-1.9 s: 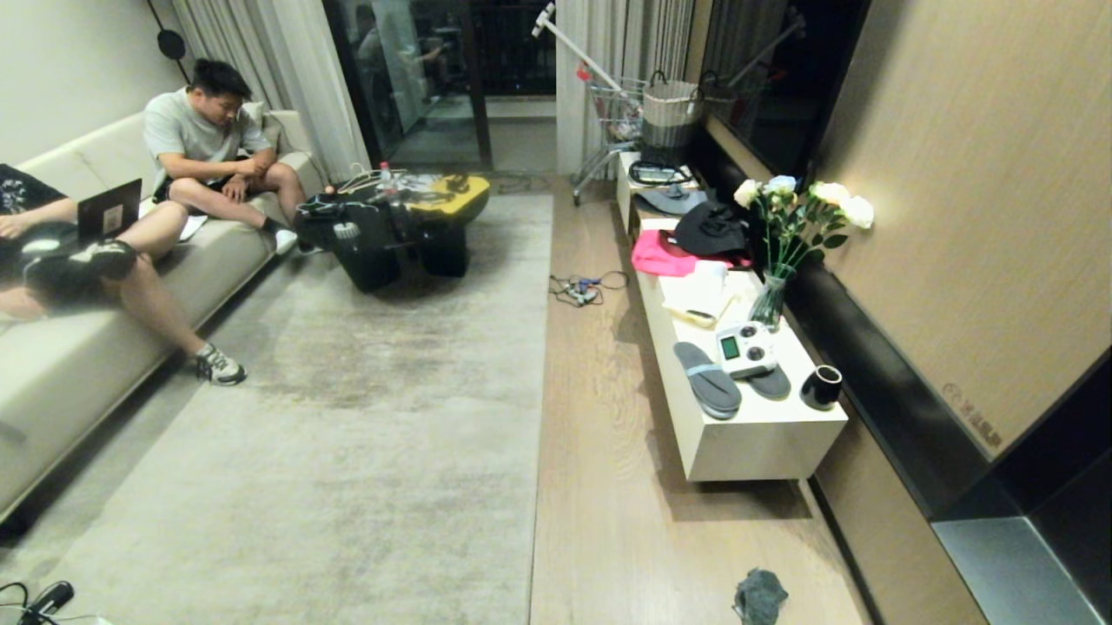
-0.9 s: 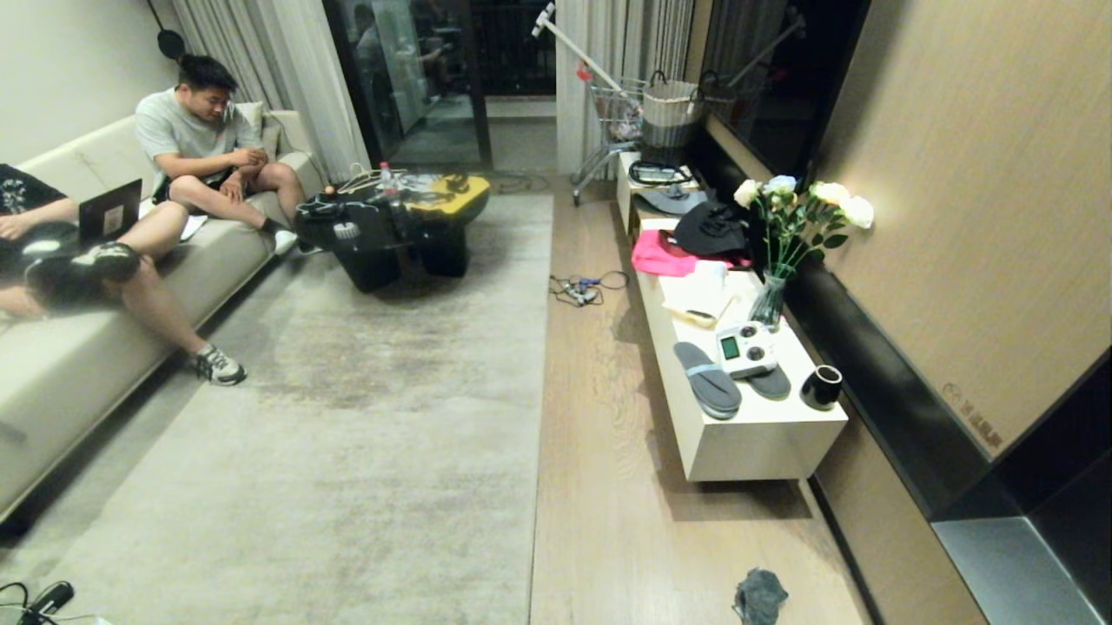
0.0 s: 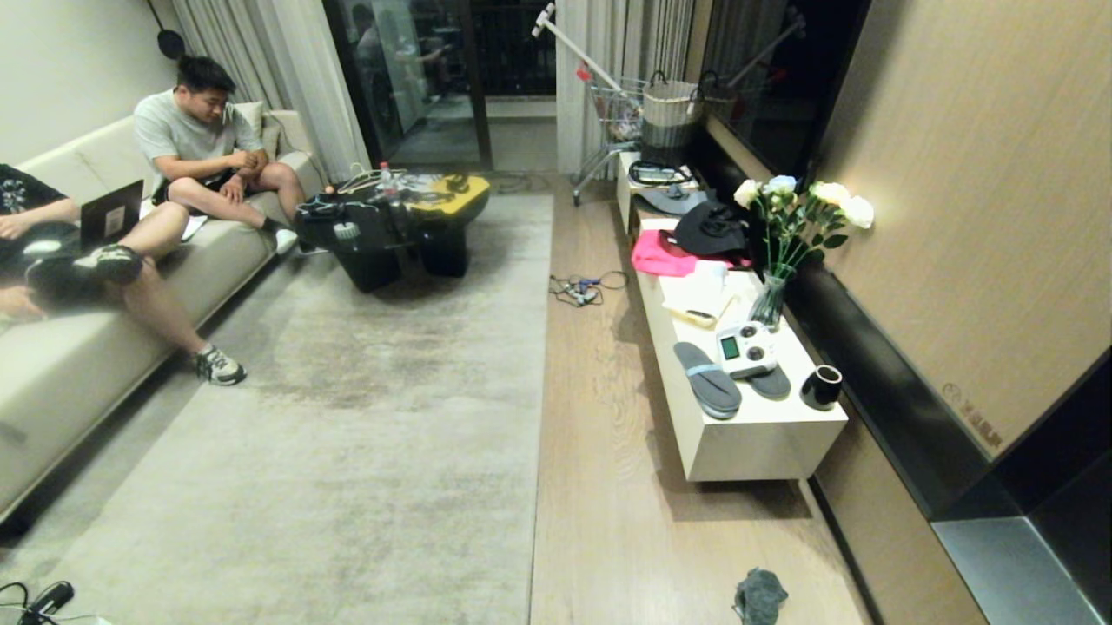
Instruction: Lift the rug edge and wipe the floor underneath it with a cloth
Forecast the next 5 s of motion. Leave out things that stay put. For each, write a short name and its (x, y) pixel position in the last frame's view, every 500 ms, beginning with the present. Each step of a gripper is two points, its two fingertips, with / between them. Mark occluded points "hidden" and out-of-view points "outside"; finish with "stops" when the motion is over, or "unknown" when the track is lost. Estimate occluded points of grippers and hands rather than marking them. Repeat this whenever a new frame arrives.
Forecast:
dark gray cloth: (759, 599) (759, 599) (759, 599) (761, 598) (765, 593) (771, 587) (780, 575) (790, 562) (800, 549) stops

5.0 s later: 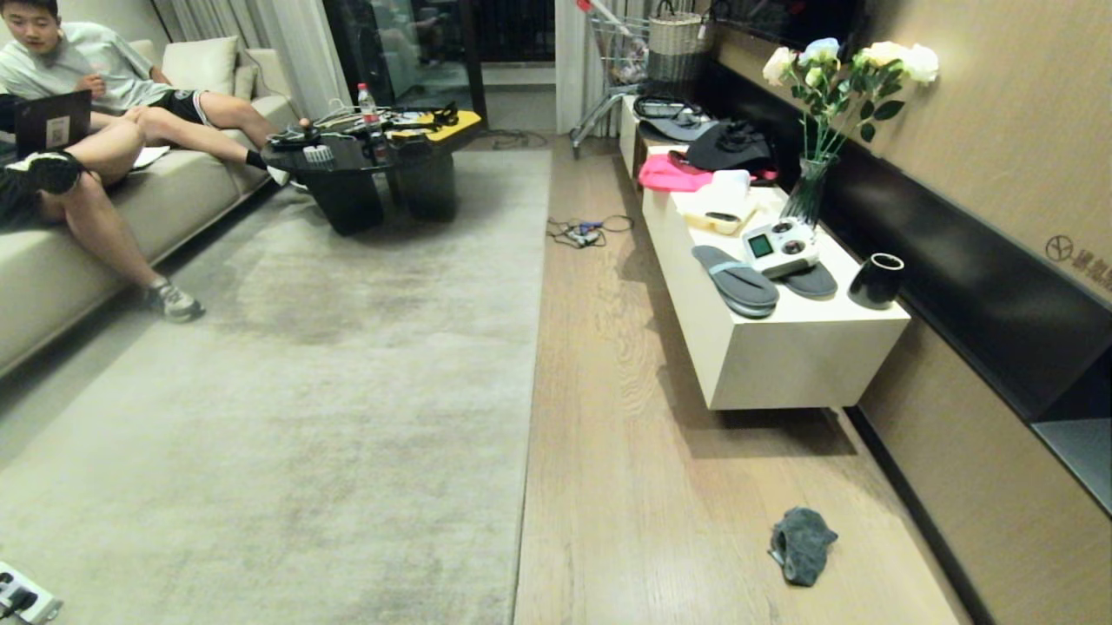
dark gray cloth: (803, 545) (803, 545) (803, 545) (803, 545) (803, 545) (803, 545) (803, 545) (803, 544) (803, 543) (803, 536) (806, 510)

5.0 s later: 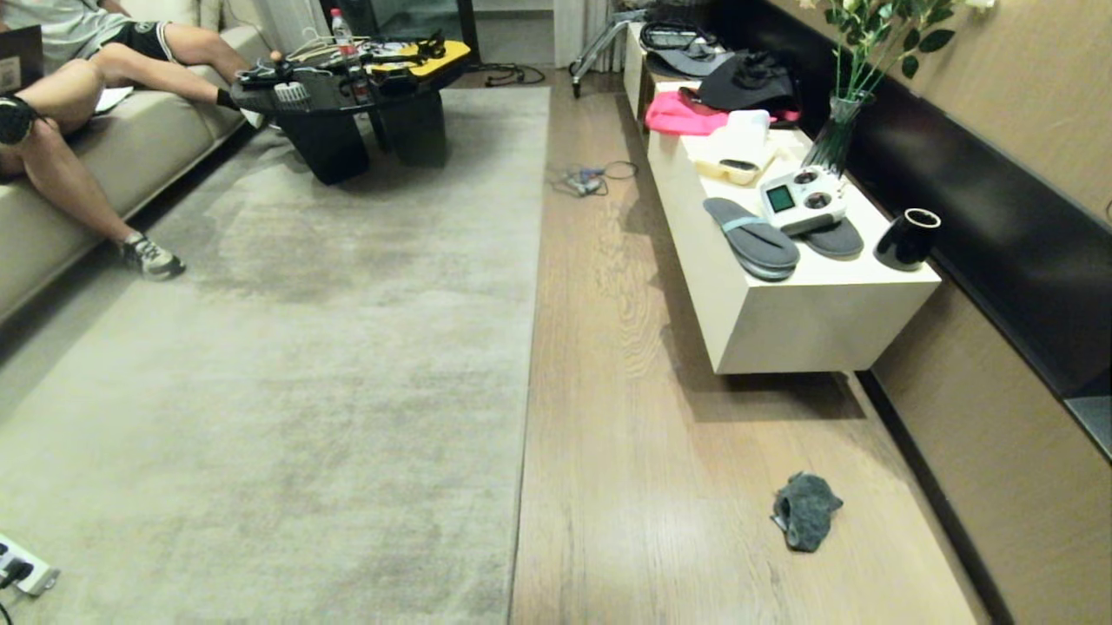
dark gray cloth: (806, 510) (811, 485) (818, 460) (827, 437) (836, 413) (851, 392) (868, 370) (890, 349) (917, 328) (949, 309) (982, 290)

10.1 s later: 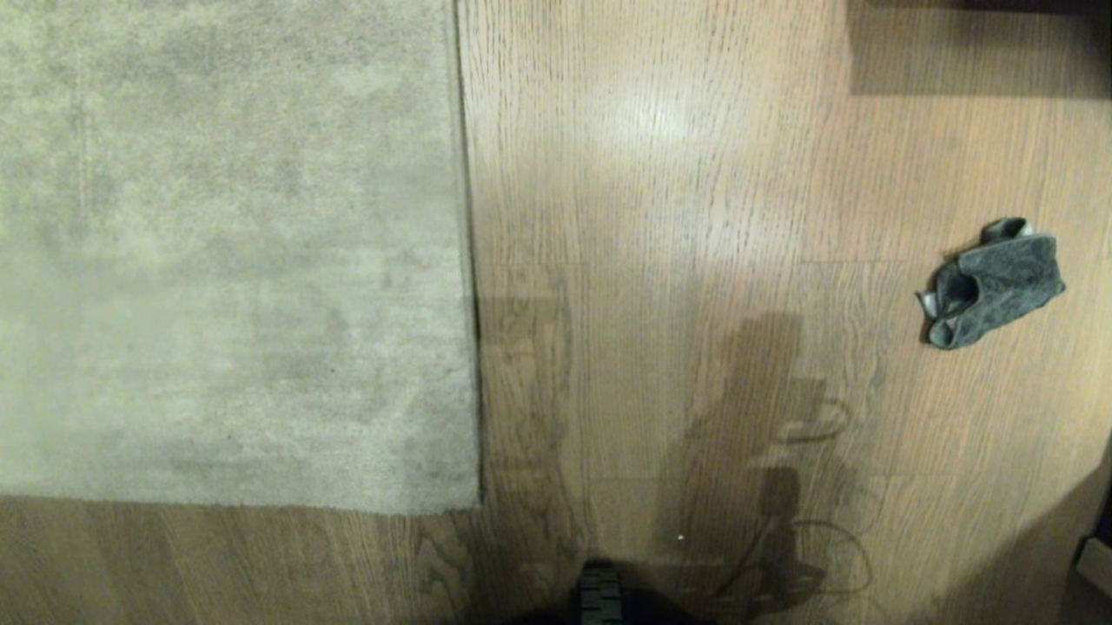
robot's right gripper: outside outside (1075, 424)/(1077, 424) (1015, 372)/(1045, 372) (1022, 317)/(1105, 327) (1032, 278)/outside (1015, 283)/outside (997, 286)/(1090, 309) (967, 282)/(1049, 300) (957, 271)/(1035, 287) (950, 271)/(1026, 286)

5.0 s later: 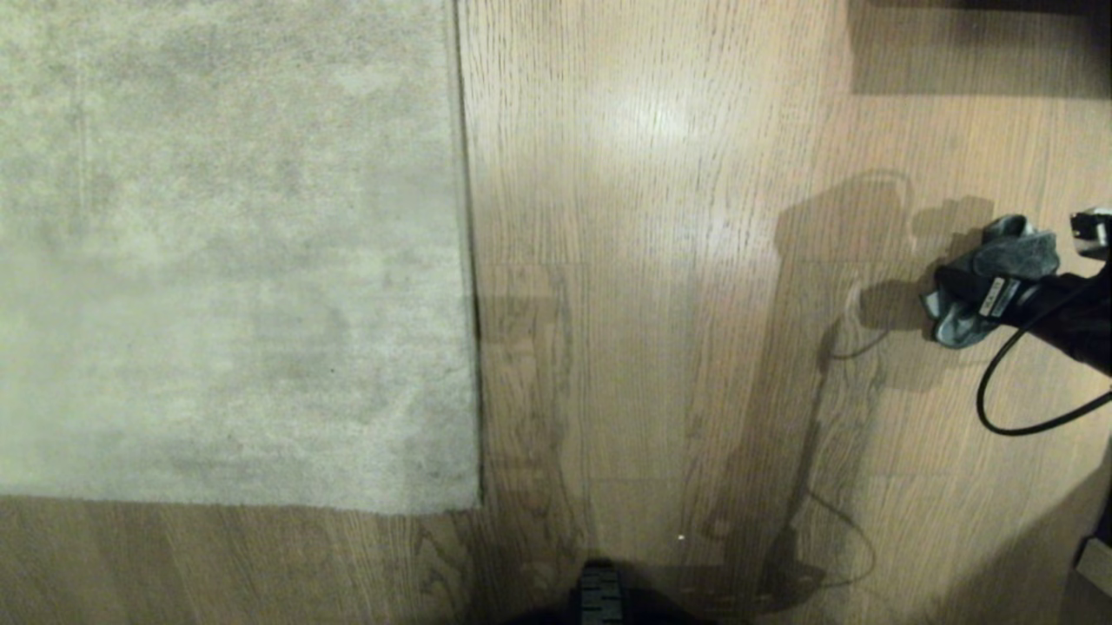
dark gray cloth: (989, 281) (989, 279) (990, 278) (992, 275) (987, 276) (983, 273) (970, 281) (968, 335) (970, 385) (981, 421) (994, 455)
robot's right gripper: (950, 271)/(1026, 286) (954, 266)/(1031, 281) (962, 269)/(1043, 284) (966, 265)/(1049, 278) (979, 278)/(1020, 285) (996, 278)/(998, 279) (1005, 290)/(1007, 290) (1015, 350)/(1017, 350) (1018, 414)/(1020, 414) (1033, 450)/(1035, 450) (1051, 479)/(1053, 479)

